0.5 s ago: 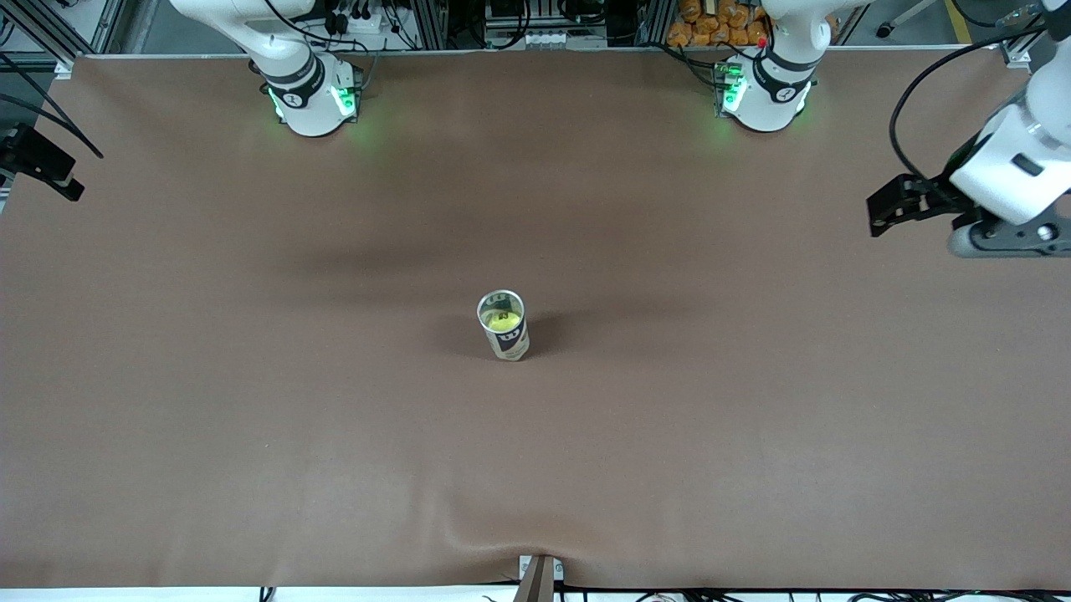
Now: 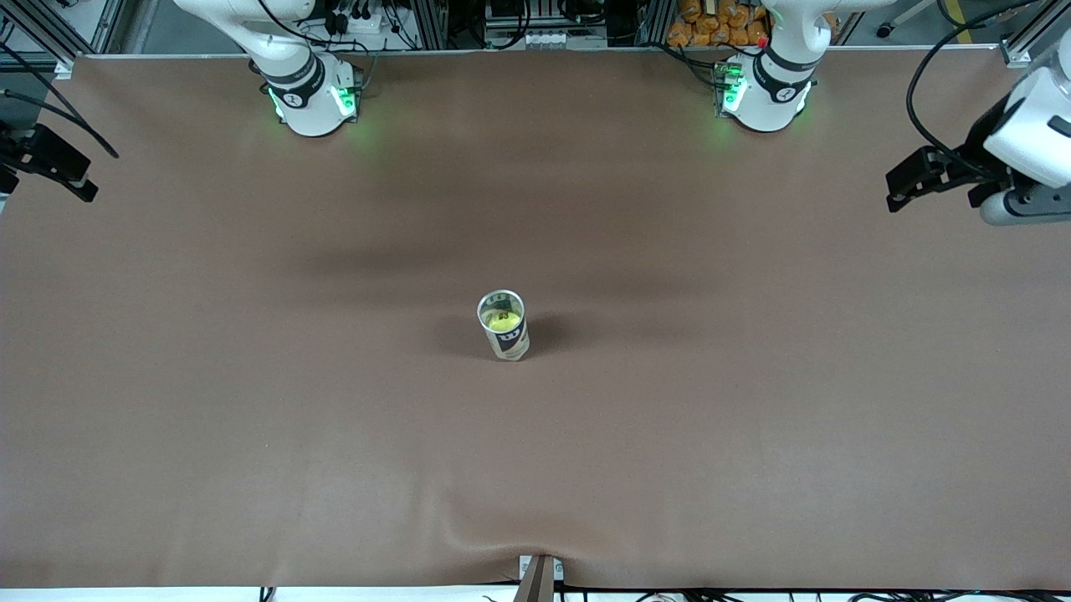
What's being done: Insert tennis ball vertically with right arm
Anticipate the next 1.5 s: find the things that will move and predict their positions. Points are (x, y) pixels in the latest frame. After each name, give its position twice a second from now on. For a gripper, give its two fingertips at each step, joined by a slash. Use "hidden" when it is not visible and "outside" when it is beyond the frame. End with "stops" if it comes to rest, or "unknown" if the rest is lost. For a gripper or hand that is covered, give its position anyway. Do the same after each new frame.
robot's left gripper: (892, 206)/(968, 200) (900, 175)/(972, 171) (917, 169)/(989, 165) (919, 165)/(992, 160)

